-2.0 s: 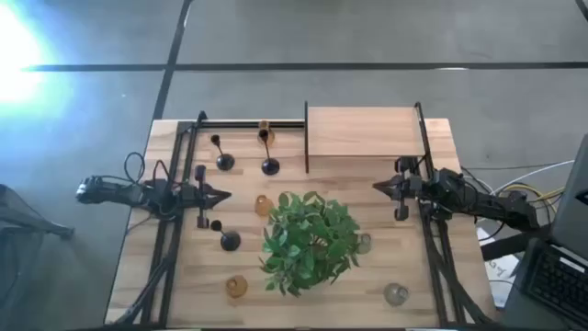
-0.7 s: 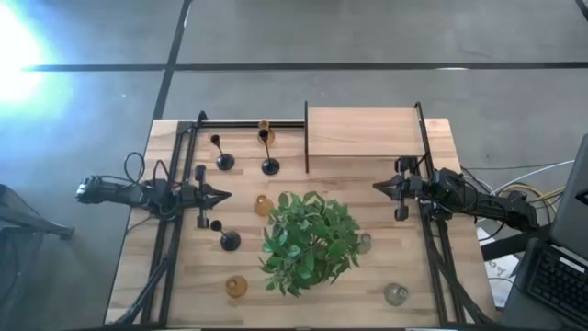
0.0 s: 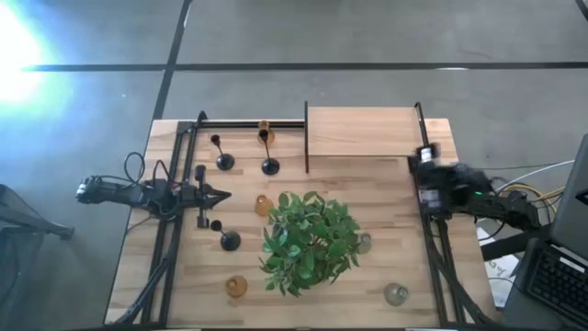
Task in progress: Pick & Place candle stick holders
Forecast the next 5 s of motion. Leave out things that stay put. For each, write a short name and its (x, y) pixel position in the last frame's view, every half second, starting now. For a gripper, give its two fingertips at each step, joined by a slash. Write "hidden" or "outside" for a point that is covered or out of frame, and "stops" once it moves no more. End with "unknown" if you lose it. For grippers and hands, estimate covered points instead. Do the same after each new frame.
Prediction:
green glass candle holder: (362, 244) (362, 244) (362, 244) (362, 244) (362, 244) (362, 244) (362, 244) (363, 224) (363, 192) (370, 161) (380, 131)
robot's left gripper: (232, 196)/(232, 197) (232, 196)/(232, 197) (232, 196)/(232, 197) (224, 187)/(224, 187) (218, 180)/(218, 181) (218, 179)/(218, 180) (218, 179)/(218, 180) (218, 179)/(218, 180) (216, 176)/(216, 176) (215, 170)/(215, 171) (214, 168)/(214, 168)
robot's right gripper: (427, 162)/(427, 162) (419, 171)/(419, 171) (384, 202)/(384, 202) (373, 213)/(373, 212) (368, 227)/(371, 222) (367, 238)/(371, 232) (365, 240)/(367, 237) (367, 232)/(367, 231) (371, 198)/(371, 197) (381, 143)/(382, 143) (386, 113)/(387, 113)

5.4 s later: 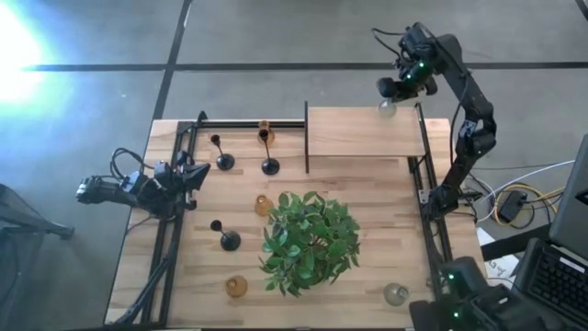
robot's left gripper: (214, 168)/(214, 168) (214, 166)/(214, 166) (214, 166)/(214, 166) (214, 166)/(214, 167) (214, 166)/(214, 167) (215, 166)/(215, 167) (215, 165)/(215, 166) (214, 163)/(214, 164) (214, 161)/(214, 161) (214, 160)/(214, 161) (211, 155)/(212, 155)
robot's right gripper: (394, 103)/(395, 103) (401, 105)/(402, 105) (396, 112)/(397, 112) (395, 112)/(400, 112) (395, 110)/(400, 110) (397, 93)/(402, 93) (376, 112)/(377, 111) (364, 123)/(364, 123) stops

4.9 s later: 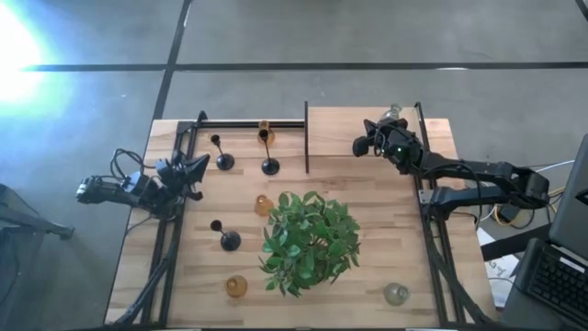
robot's left gripper: (212, 157)/(213, 158) (209, 152)/(209, 152) (207, 149)/(207, 149) stops
robot's right gripper: (364, 121)/(364, 121) (355, 124)/(355, 124) (365, 118)/(365, 118) (374, 120)/(374, 120) (385, 114)/(385, 114) (391, 112)/(391, 112) (396, 111)/(396, 111) (372, 116)/(372, 116) (397, 167)/(397, 167) (406, 215)/(407, 215) (408, 250)/(408, 250)

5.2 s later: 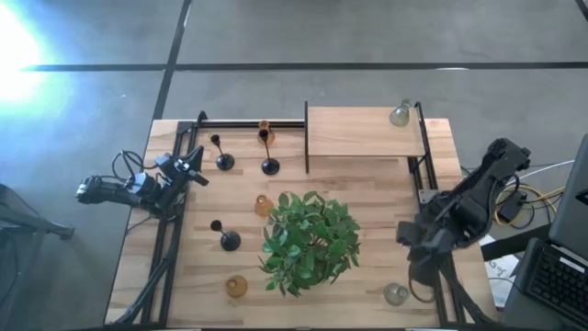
green glass candle holder: (396, 294) (396, 294) (396, 294) (396, 294) (395, 293) (389, 278) (381, 235) (379, 184) (369, 145) (363, 121) (365, 118)
robot's right gripper: (411, 262)/(411, 262) (413, 281)/(413, 280) (412, 302)/(416, 292) (409, 299)/(415, 286) (403, 294)/(407, 286) (394, 276)/(395, 276) (384, 234)/(384, 234) (389, 171)/(390, 171) (374, 137)/(375, 136) (368, 115)/(369, 115) (372, 111)/(373, 110)

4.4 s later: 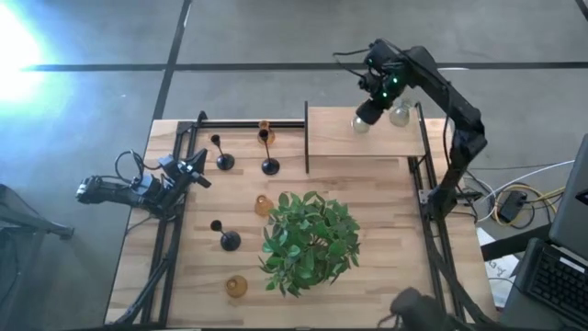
robot's right gripper: (368, 117)/(368, 116) (371, 112)/(372, 111) (372, 110)/(373, 109) (370, 108)/(371, 107) (368, 106)/(370, 104) (365, 103)/(368, 99) (365, 102)/(368, 99) (372, 96)/(376, 92) (375, 129)/(375, 128) (373, 175)/(373, 175) (364, 198)/(364, 198)

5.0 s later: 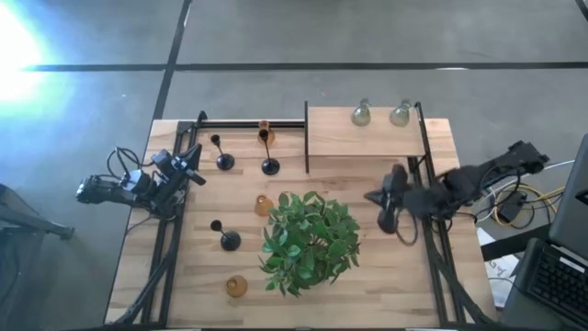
green glass candle holder: hidden hidden hidden hidden hidden hidden hidden hidden (342, 169) (334, 144) (327, 123)
robot's right gripper: (364, 198)/(364, 198) (353, 211)/(353, 211) (354, 215)/(355, 212) (341, 222)/(344, 213) (326, 223)/(330, 214) (320, 219)/(325, 210) (315, 214)/(319, 206) (315, 211)/(317, 205) (337, 163)/(342, 157) (335, 126)/(341, 122) (319, 115)/(325, 112)

